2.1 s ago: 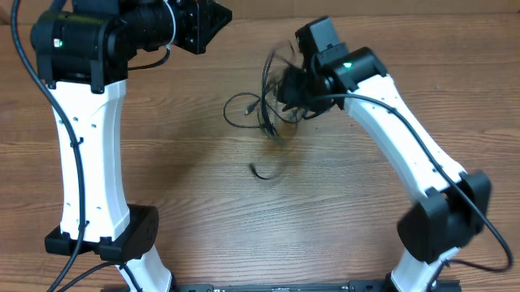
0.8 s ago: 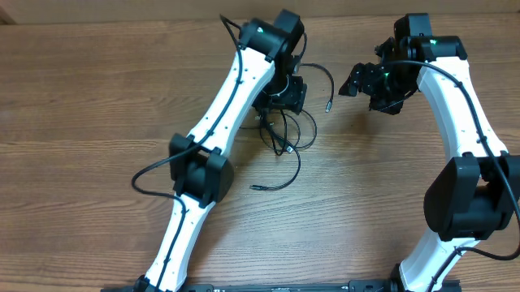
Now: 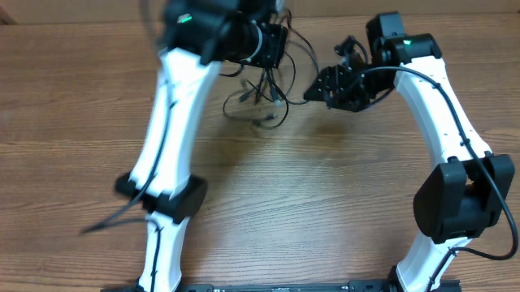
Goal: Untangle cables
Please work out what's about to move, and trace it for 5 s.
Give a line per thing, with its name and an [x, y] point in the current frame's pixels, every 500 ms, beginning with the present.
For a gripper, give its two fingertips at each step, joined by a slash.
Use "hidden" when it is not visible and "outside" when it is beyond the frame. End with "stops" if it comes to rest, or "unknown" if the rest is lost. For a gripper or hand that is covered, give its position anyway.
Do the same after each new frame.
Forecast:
black cable with white tag: [265, 91] [260, 85] [257, 85] [263, 80] [277, 71] [263, 96] [263, 100] [264, 102] [265, 103] [259, 98] [254, 92]
black cable with silver plugs: [278, 81] [276, 78] [273, 79] [276, 76] [287, 71] [277, 93] [278, 97] [280, 97] [281, 97] [272, 88] [263, 80]
thin black cable: [253, 99] [253, 93] [253, 93] [256, 92] [266, 91] [274, 102] [277, 105] [278, 106] [279, 107] [269, 102] [259, 97]
robot's left gripper: [282, 53]/[282, 53] [274, 50]/[274, 50] [266, 46]/[266, 46] [271, 45]/[271, 45] [243, 25]/[243, 25] [175, 8]/[175, 8] [229, 46]/[246, 47] [267, 79]/[282, 91] [275, 95]/[286, 108] [285, 90]/[285, 90] [278, 21]/[278, 21]
robot's right gripper: [305, 96]/[324, 103] [280, 78]/[302, 82] [283, 67]/[306, 70] [260, 74]/[282, 76] [272, 78]/[297, 85] [305, 99]/[332, 108] [319, 97]/[346, 108] [328, 101]/[356, 111] [328, 104]/[356, 114] [328, 103]/[356, 113] [315, 85]/[338, 95]

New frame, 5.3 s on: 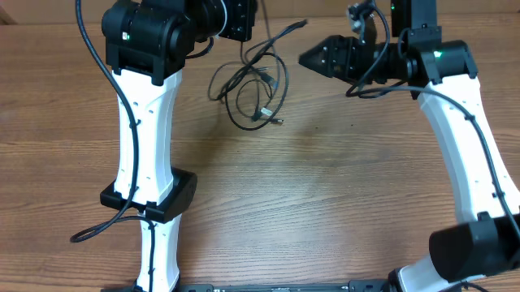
black cable with white tag: [250, 88] [231, 74] [227, 73] [228, 72] [229, 74] [235, 69] [187, 71] [177, 82] [116, 87] [126, 93] [126, 93]
black cable with silver plugs: [257, 75] [235, 75] [217, 80] [213, 82] [217, 89] [221, 107] [239, 126] [230, 128] [188, 127] [180, 134] [178, 136]
thin black cable: [252, 93] [243, 96] [248, 96] [245, 96] [243, 100] [255, 106] [260, 134] [244, 138] [192, 147] [185, 153] [184, 154]
robot's left gripper: [251, 8]/[251, 8] [233, 14]/[233, 14] [242, 21]/[242, 21] [251, 24]/[251, 24] [264, 28]/[264, 28] [240, 5]/[240, 5] outside outside outside outside outside
robot's right gripper: [300, 61]/[320, 68] [252, 56]/[272, 64] [243, 52]/[259, 61] [232, 49]/[248, 61] [222, 53]/[240, 64] [264, 78]/[281, 89] [300, 102]/[317, 109] [278, 106]/[305, 110] [261, 106]/[285, 105] [201, 157]/[218, 132] [179, 172]/[191, 146]

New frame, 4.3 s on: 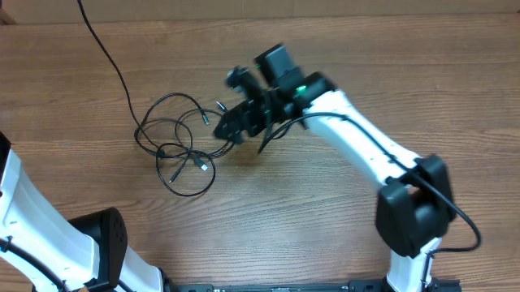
black cable with white tag: [126, 93] [126, 93] [136, 80] [124, 70] [59, 92] [26, 114] [41, 134] [44, 143] stops
black cable with silver plugs: [180, 134] [178, 135] [192, 129] [241, 114] [306, 105] [342, 98] [333, 96] [323, 93] [288, 88] [313, 85] [307, 85]
thin black cable: [185, 152] [184, 154] [191, 148] [224, 131] [277, 112] [308, 101] [305, 99] [297, 99] [280, 88] [292, 88] [297, 88]
robot's left gripper: outside outside outside outside outside outside outside/[12, 10] [19, 46]/[51, 9] [195, 48]/[233, 36] [264, 65]/[297, 66] [301, 79]/[323, 76]
robot's right gripper: [216, 136]/[238, 118] [176, 172]/[188, 141] [195, 157]/[195, 157] [283, 122]/[283, 122] [349, 114]/[349, 114] [335, 115]/[335, 115] [327, 110]/[327, 110] [313, 103]/[313, 103] [292, 69]/[292, 69] [313, 55]/[313, 55] [314, 54]/[314, 54]

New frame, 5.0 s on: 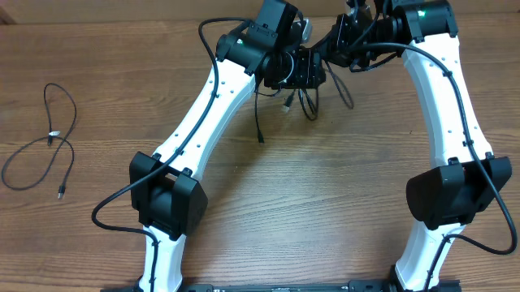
black cable with white tag: [44, 146] [44, 146] [44, 146] [44, 146] [44, 146] [43, 149] [41, 152] stops
black cable with silver plugs: [307, 85] [291, 85] [183, 42] [122, 29] [90, 58] [57, 111] [44, 133] [37, 146] stops
thin black cable: [297, 88] [305, 89] [313, 79] [342, 118] [344, 126] [339, 124] [333, 98] [326, 67] [310, 69] [305, 69] [232, 45]
robot's left gripper: [301, 79]/[323, 76] [280, 62]/[281, 62] outside outside outside outside/[4, 30] [60, 26]/outside [223, 22]/[255, 24] [285, 22]/[314, 27] [319, 22]/[319, 22] outside
robot's right gripper: [314, 54]/[314, 54] [337, 66]/[337, 66] [387, 92]/[387, 92] [401, 115]/[401, 115] [382, 112]/[382, 112] [370, 106]/[370, 106] [347, 68]/[347, 68] [319, 4]/[319, 4] outside outside [327, 14]/[347, 39]

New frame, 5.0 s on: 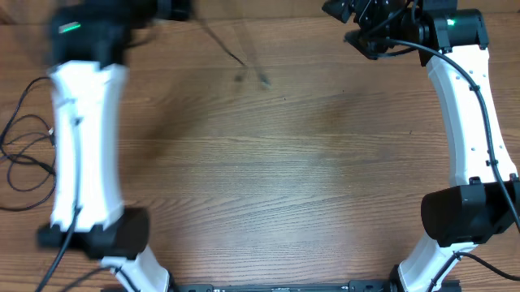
thin black cable: [232, 45] [96, 92] [80, 122] [91, 142] stops
robot's left gripper: outside [33, 10]/[48, 5] [2, 39]/[49, 10] [1, 77]/[52, 42] [7, 77]/[56, 42] [7, 77]/[56, 42] [7, 77]/[56, 42] [7, 77]/[56, 42] [7, 77]/[56, 42] [7, 77]/[56, 42] [45, 58]/[96, 33]
robot's right gripper: [327, 14]/[347, 39] [331, 27]/[358, 51] [332, 44]/[365, 63] [347, 57]/[386, 68] [373, 82]/[419, 91] [403, 45]/[459, 52] [396, 103]/[448, 101] [376, 153]/[419, 150] [368, 164]/[410, 161] stops

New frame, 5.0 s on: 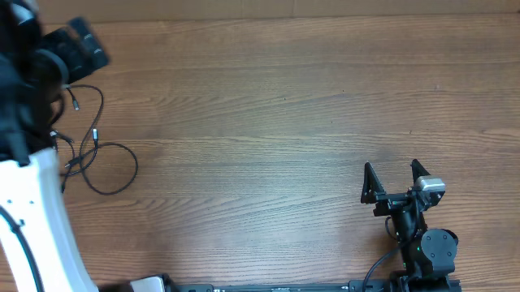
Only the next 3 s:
robot's left gripper: [45, 58]/[96, 33] [141, 93]/[192, 101] [147, 153]/[193, 160] [145, 170]/[190, 174] stops

